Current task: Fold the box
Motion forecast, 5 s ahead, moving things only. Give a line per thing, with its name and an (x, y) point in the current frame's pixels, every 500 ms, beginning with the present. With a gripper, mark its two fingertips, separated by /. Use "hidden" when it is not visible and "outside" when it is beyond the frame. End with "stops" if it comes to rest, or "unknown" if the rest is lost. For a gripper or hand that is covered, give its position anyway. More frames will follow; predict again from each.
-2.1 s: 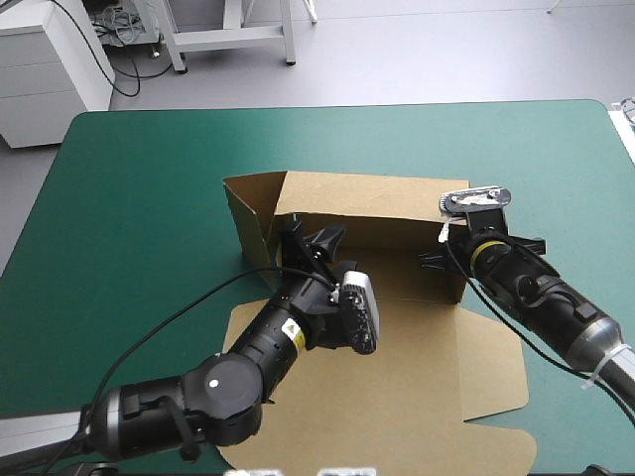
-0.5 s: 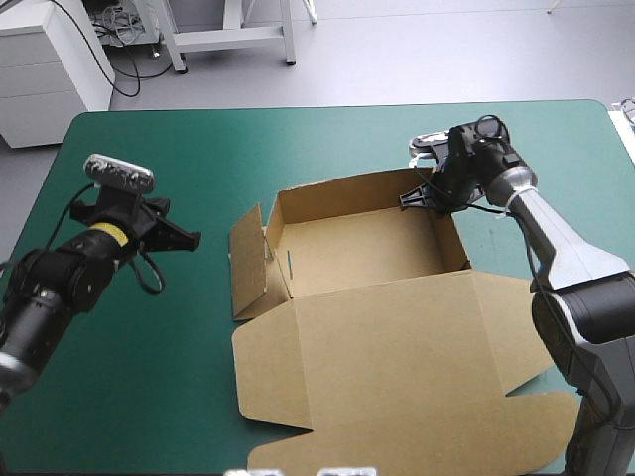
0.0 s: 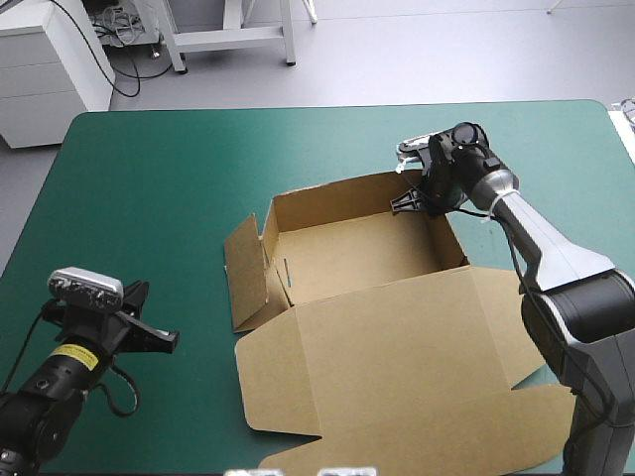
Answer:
brown cardboard box: (391, 335) (390, 335) (391, 332) (391, 331) (391, 332) (392, 332) (393, 331) (409, 290) (424, 248) (429, 247) (432, 246)
left gripper: (107, 286)/(146, 284) (107, 300)/(145, 300) (106, 309)/(143, 312) (105, 310)/(143, 313) (106, 310)/(144, 314) (107, 310)/(145, 314) (107, 310)/(146, 314) (108, 310)/(147, 314) (127, 305)/(173, 314) (141, 263)/(180, 272) (165, 233)/(195, 241)
right gripper: (432, 215)/(440, 212) (428, 221)/(447, 215) (422, 196)/(453, 189) (443, 169)/(477, 161) (444, 187)/(476, 180) (438, 217)/(467, 209) (443, 233)/(453, 229) (466, 182)/(476, 178) (522, 152)/(532, 149) (528, 151)/(538, 148) (531, 151)/(541, 148)

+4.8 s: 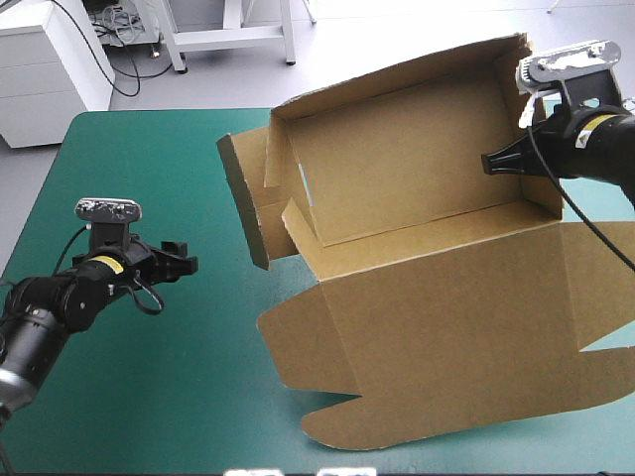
brown cardboard box: (433, 246) (430, 245) (428, 245) (426, 247) (420, 257) (419, 273) (406, 293) (377, 290) (354, 294) (337, 317) (338, 319)
left gripper: (149, 238)/(185, 247) (189, 225)/(210, 233) (226, 216)/(234, 222) (247, 219)/(251, 226) (257, 216)/(260, 223) (264, 213)/(266, 220) (264, 209)/(265, 217) (258, 210)/(251, 224) (236, 201)/(226, 211) (244, 210)/(233, 213) (255, 213)/(246, 215)
right gripper: (532, 151)/(542, 148) (530, 151)/(540, 148) (528, 152)/(538, 149) (523, 152)/(533, 149) (504, 156)/(514, 153) (483, 161)/(492, 157) (444, 170)/(454, 165) (408, 168)/(418, 163) (406, 171)/(416, 167) (404, 212)/(413, 210) (404, 223)/(412, 220)

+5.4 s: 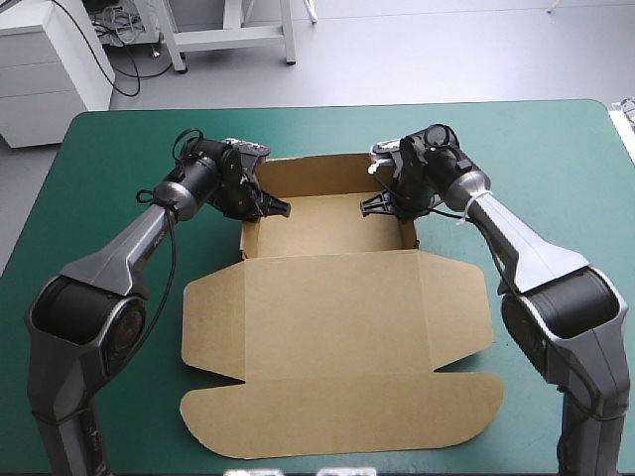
brown cardboard box: (337, 313) (341, 308) (343, 302) (342, 296) (342, 296) (342, 296) (359, 291) (454, 267) (549, 252) (553, 255) (556, 256)
left gripper: (256, 214)/(247, 216) (268, 201)/(246, 201) (275, 186)/(242, 185) (254, 179)/(224, 178) (204, 244)/(198, 244) (153, 309)/(171, 309) (110, 364)/(149, 364) (107, 375)/(147, 372) stops
right gripper: (403, 219)/(412, 216) (396, 200)/(419, 196) (393, 182)/(426, 177) (400, 171)/(432, 165) (401, 181)/(425, 176) (403, 191)/(418, 187) (420, 196)/(429, 193) (486, 182)/(495, 180) outside outside outside

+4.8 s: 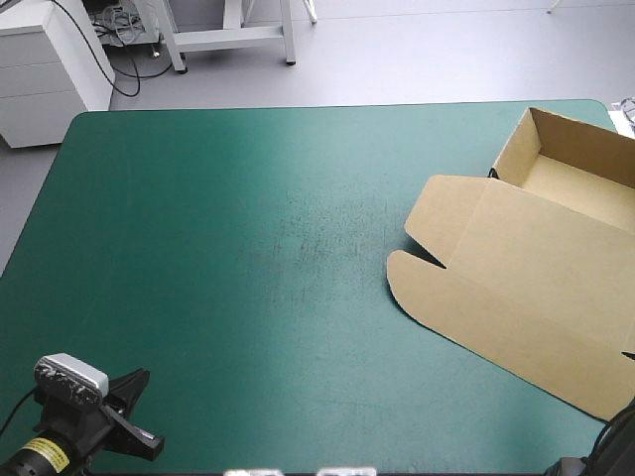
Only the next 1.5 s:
right gripper: outside (518, 136)/(554, 123) (487, 198)/(524, 181) (481, 293)/(520, 276)

